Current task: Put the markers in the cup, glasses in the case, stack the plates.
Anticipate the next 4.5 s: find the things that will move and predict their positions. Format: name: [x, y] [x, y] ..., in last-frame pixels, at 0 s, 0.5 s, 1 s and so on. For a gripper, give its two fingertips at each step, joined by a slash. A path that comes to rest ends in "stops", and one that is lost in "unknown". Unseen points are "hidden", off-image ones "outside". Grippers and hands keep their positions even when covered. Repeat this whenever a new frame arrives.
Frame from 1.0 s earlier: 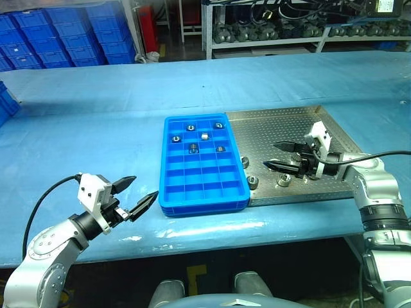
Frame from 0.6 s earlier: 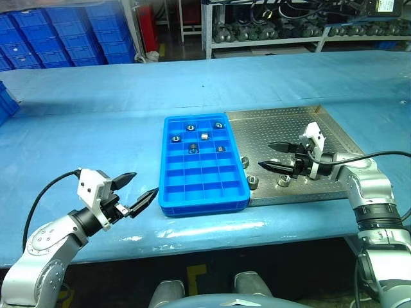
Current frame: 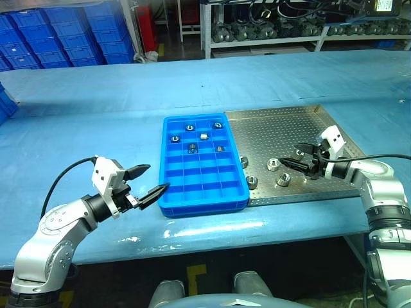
right gripper: [293, 146]/[277, 159] [299, 142]/[281, 154] [299, 141]/[282, 153] [299, 141]/[282, 153] [298, 140]/[281, 153] [298, 139]/[281, 152] [298, 139]/[281, 151] [298, 139]/[281, 151] [297, 138]/[280, 151] [292, 138]/[275, 151]

